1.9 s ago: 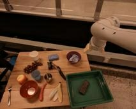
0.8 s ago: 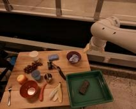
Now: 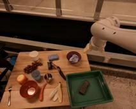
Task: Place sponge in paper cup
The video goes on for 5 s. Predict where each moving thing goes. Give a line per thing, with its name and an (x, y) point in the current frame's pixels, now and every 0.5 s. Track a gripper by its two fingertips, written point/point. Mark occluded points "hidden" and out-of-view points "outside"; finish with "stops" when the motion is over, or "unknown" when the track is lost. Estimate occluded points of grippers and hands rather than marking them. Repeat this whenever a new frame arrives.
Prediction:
robot's right gripper: (86, 52)/(104, 53) (86, 51)/(103, 51) (76, 47)/(92, 44) (72, 46)/(89, 44) (67, 46)/(83, 44) (54, 47)/(69, 44) (51, 50)/(65, 48) (51, 50)/(64, 48) (51, 48)/(64, 47) (52, 49)/(64, 49) (52, 49)/(63, 50)

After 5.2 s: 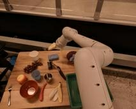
blue sponge: (53, 57) (53, 57) (53, 57) (53, 57) (52, 58) (50, 58) (49, 57) (44, 51) (38, 48) (35, 48) (36, 49)
robot's right gripper: (51, 49)/(61, 50) (51, 49)/(61, 50) (50, 53)/(60, 53) (50, 54)/(60, 54) (52, 55)/(59, 56) (54, 57)/(56, 57) (54, 55)/(55, 55) (51, 48)/(52, 48) (43, 43)/(44, 43) (41, 45)/(42, 44) (43, 46)/(43, 45)

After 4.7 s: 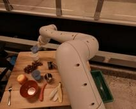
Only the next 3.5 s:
blue sponge: (36, 49) (37, 50) (37, 50) (37, 52) (36, 52) (35, 51) stops
robot's right gripper: (42, 45)/(42, 45) (43, 46)/(43, 46) (43, 46)/(44, 46) (43, 48)/(43, 48) (41, 49)/(42, 48) (38, 48)/(41, 47) (35, 50)/(43, 45) (34, 50)/(44, 45)

